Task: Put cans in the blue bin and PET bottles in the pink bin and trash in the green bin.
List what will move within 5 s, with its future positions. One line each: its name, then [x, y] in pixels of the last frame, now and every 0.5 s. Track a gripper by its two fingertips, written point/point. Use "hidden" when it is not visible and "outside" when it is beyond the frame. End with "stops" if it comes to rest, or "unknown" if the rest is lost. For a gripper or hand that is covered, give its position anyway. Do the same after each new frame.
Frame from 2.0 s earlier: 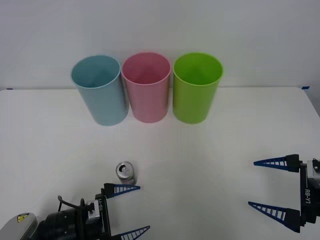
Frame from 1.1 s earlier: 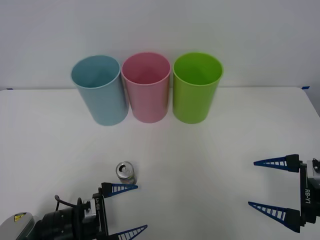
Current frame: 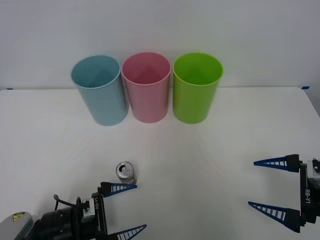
robot's left gripper: [145, 225]/[136, 188] [138, 224]/[131, 187] [132, 222]/[124, 186] [121, 220]/[114, 184] [112, 215]/[105, 180] [103, 211]/[95, 178] [95, 208]/[86, 176] [94, 208]/[84, 176] [96, 208]/[86, 176] [106, 204]/[95, 173] [114, 199]/[102, 170]

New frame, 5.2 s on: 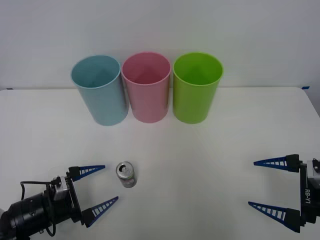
black and silver can: [126, 175] [126, 175] [126, 175] [126, 175] [126, 175] [126, 174] [126, 174] [126, 174] [121, 167] [115, 159] [107, 147]
robot's left gripper: [117, 197]/[105, 168] [123, 192]/[110, 164] [129, 187]/[117, 160] [135, 183]/[122, 157] [136, 183]/[124, 157] [134, 181]/[125, 160] [131, 171]/[130, 170] [132, 172]/[131, 170] [130, 169]/[130, 167] [122, 159]/[121, 157] [113, 146]/[112, 144]

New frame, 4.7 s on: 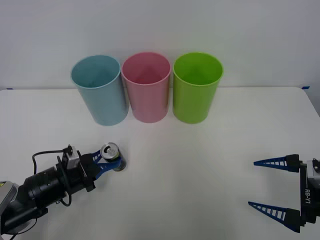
black and silver can: [113, 157] [104, 142] [97, 128] [90, 117] [84, 104] [76, 89] [70, 72] [64, 56] [68, 50] [72, 45] [76, 41]
robot's left gripper: [119, 155]/[118, 153] [109, 139]/[108, 138] [103, 125]/[102, 124] [95, 112]/[94, 111] [90, 101]/[88, 100] [81, 85]/[79, 84] [76, 69]/[74, 68] [68, 51]/[66, 50] [68, 44]/[66, 43] [79, 40]/[77, 39] [79, 35]/[78, 35]

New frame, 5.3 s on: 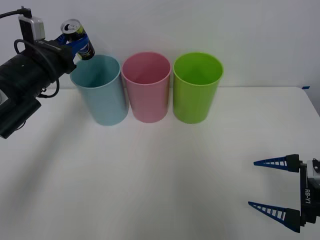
black and silver can: [78, 40] [79, 40] [94, 74] hidden hidden hidden hidden hidden hidden hidden hidden
robot's left gripper: [82, 34]/[80, 33] [83, 34]/[82, 34] [92, 37]/[74, 31] [98, 40]/[70, 30] [99, 40]/[70, 31] [99, 40]/[71, 32] [96, 46]/[69, 39] [83, 57]/[58, 48] [73, 74]/[48, 62] [70, 94]/[43, 79] [70, 121]/[44, 100]

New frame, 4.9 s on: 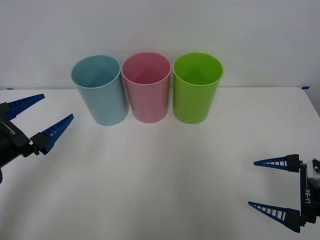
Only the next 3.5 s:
robot's left gripper: [70, 117]/[44, 98] [70, 146]/[45, 122] [72, 168]/[49, 142] [69, 178]/[47, 152] [64, 191]/[45, 162] [70, 198]/[52, 169] [79, 199]/[62, 170] [83, 201]/[67, 171]

